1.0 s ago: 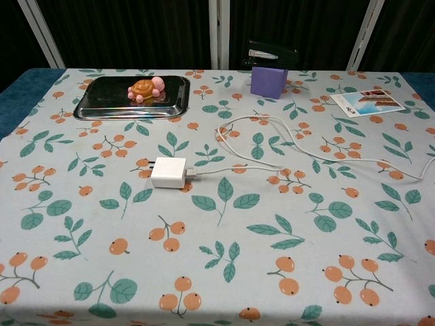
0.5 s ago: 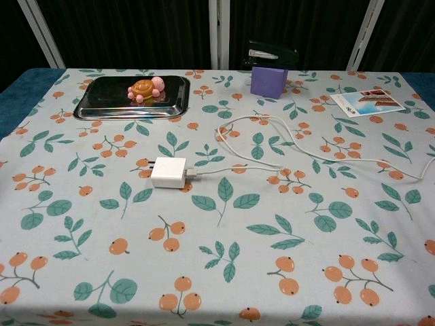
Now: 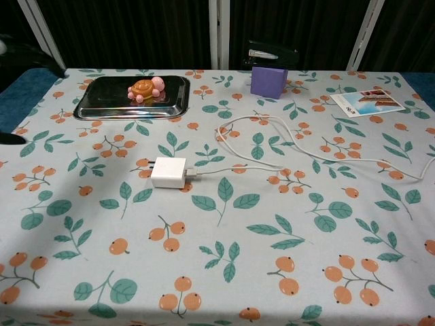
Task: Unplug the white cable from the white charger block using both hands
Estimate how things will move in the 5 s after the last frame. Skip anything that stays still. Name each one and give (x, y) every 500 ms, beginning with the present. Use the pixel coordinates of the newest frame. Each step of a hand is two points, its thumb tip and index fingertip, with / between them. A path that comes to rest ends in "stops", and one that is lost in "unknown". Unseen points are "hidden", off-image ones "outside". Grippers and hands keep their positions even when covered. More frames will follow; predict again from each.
white charger block: (169, 173) (169, 173) (169, 173) (173, 170) (193, 147) (219, 116) (227, 113) (230, 113) (227, 116) (213, 121) (184, 145)
white cable: (296, 145) (296, 145) (296, 145) (296, 145) (301, 142) (311, 136) (313, 136) (313, 137) (314, 139) (317, 141) (321, 148)
left robot hand: (25, 141)/(64, 76) (141, 182)/(164, 145) (151, 188)/(171, 155) (162, 185)/(178, 154) (184, 165)/(196, 131) (210, 136)/(221, 97) (218, 133)/(229, 94) (222, 133)/(233, 94) (218, 137)/(230, 98) (204, 140)/(216, 102) (176, 162)/(189, 129)
right robot hand: outside outside outside outside outside (319, 132)/(299, 79) (268, 120)/(256, 95) (263, 120)/(257, 103) (267, 118)/(263, 105) (283, 115)/(279, 102) (302, 147)/(296, 136)

